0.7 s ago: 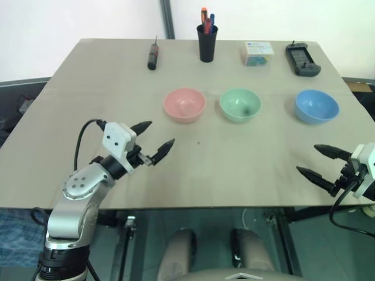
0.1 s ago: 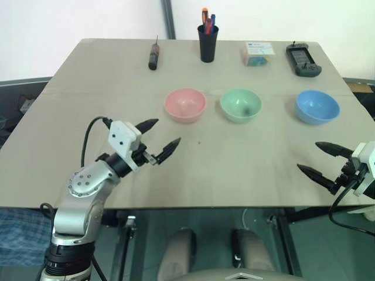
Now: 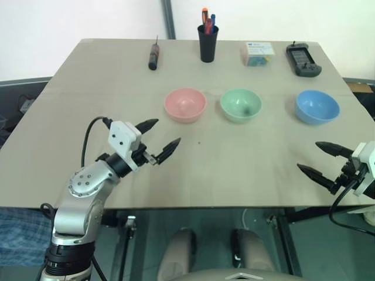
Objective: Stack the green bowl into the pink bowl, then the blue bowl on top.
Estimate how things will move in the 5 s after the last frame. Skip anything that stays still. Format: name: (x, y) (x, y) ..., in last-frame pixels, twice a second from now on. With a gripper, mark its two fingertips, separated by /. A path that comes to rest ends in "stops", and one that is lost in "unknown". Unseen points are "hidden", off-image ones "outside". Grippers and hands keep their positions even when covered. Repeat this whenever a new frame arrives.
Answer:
pink bowl: (186, 105) (186, 105) (186, 105) (186, 105) (183, 100) (205, 105) (227, 121) (235, 135) (235, 139) stops
left gripper: (159, 119)/(181, 138) (166, 110)/(187, 127) (173, 101)/(194, 117) (182, 103)/(201, 121) (188, 110)/(197, 120) (210, 123)/(213, 128) (231, 139)/(231, 147) (238, 146)/(234, 163) (214, 121)/(215, 149) (168, 97)/(185, 120) (144, 106)/(165, 125)
right gripper: (315, 143)/(296, 164) (313, 138)/(294, 161) (312, 134)/(291, 157) (317, 137)/(294, 159) (321, 136)/(298, 159) (322, 134)/(298, 156) (319, 133)/(295, 155) (317, 132)/(294, 154) (313, 127)/(291, 150) (289, 111)/(274, 135) (249, 95)/(247, 121)

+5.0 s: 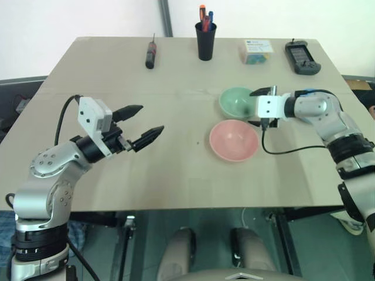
green bowl: (240, 104) (240, 99) (238, 94) (232, 88) (233, 119) (237, 139) stops
blue bowl: (318, 107) (318, 107) (318, 107) (318, 107) (318, 107) (318, 107) (318, 107) (318, 107) (318, 105) (305, 98) (253, 96)
left gripper: (144, 106)/(165, 125) (145, 114)/(166, 135) (150, 119)/(169, 140) (159, 117)/(176, 140) (171, 110)/(183, 137) (182, 108)/(192, 136) (197, 99)/(208, 128) (201, 89)/(214, 118) (197, 85)/(213, 112) (195, 85)/(211, 112) (182, 98)/(196, 124)
right gripper: (249, 95)/(247, 121) (245, 104)/(243, 118) (241, 111)/(240, 115) (238, 112)/(240, 116) (242, 125)/(247, 137) (250, 121)/(258, 146) (315, 103)/(308, 124) (326, 107)/(317, 127) (317, 111)/(311, 126) (301, 114)/(298, 120) (259, 114)/(254, 123)

